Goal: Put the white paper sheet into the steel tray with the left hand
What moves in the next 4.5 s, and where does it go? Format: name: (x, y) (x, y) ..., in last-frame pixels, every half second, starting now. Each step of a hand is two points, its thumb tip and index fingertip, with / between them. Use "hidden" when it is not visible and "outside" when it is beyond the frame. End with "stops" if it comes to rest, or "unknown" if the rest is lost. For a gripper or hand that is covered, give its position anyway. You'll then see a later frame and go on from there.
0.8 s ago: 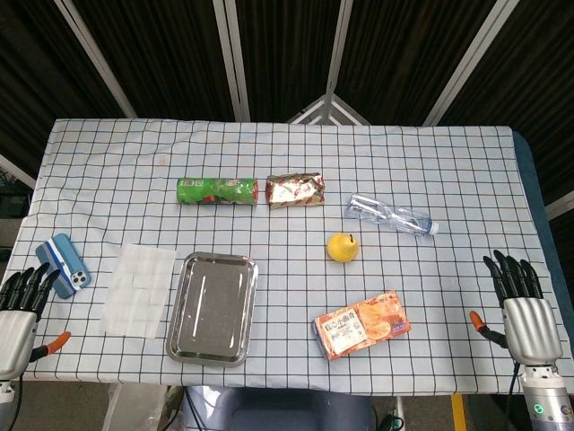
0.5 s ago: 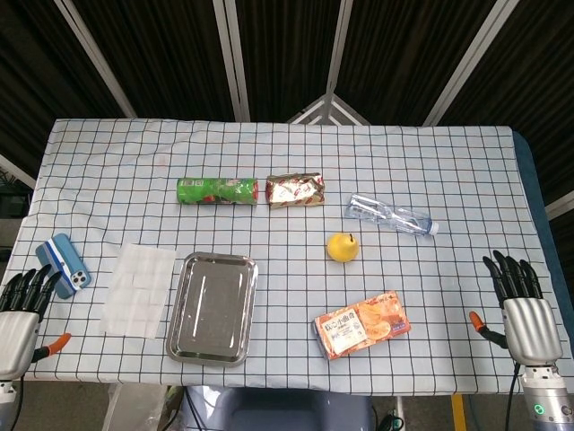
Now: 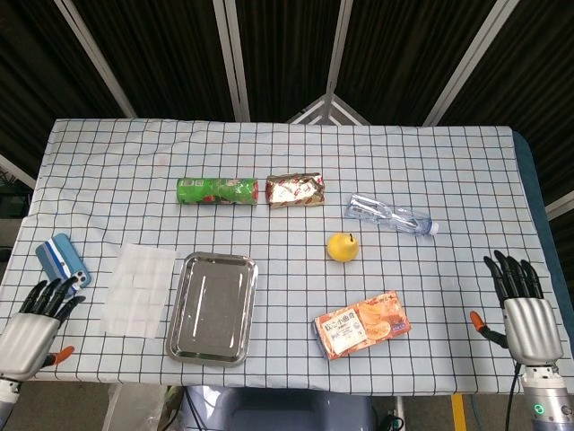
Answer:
white paper sheet: (138, 291) (138, 291) (138, 291) (143, 287) (147, 272) (195, 279) (212, 295) (216, 305) stops
left robot hand: (73, 348)/(83, 298) (73, 334)/(95, 297) (100, 321)/(121, 296) (119, 317)/(132, 303) (124, 295)/(133, 279) (168, 300)/(178, 283) (184, 323)/(194, 306) (187, 342)/(203, 319) (178, 350)/(205, 313) (166, 355)/(197, 308)

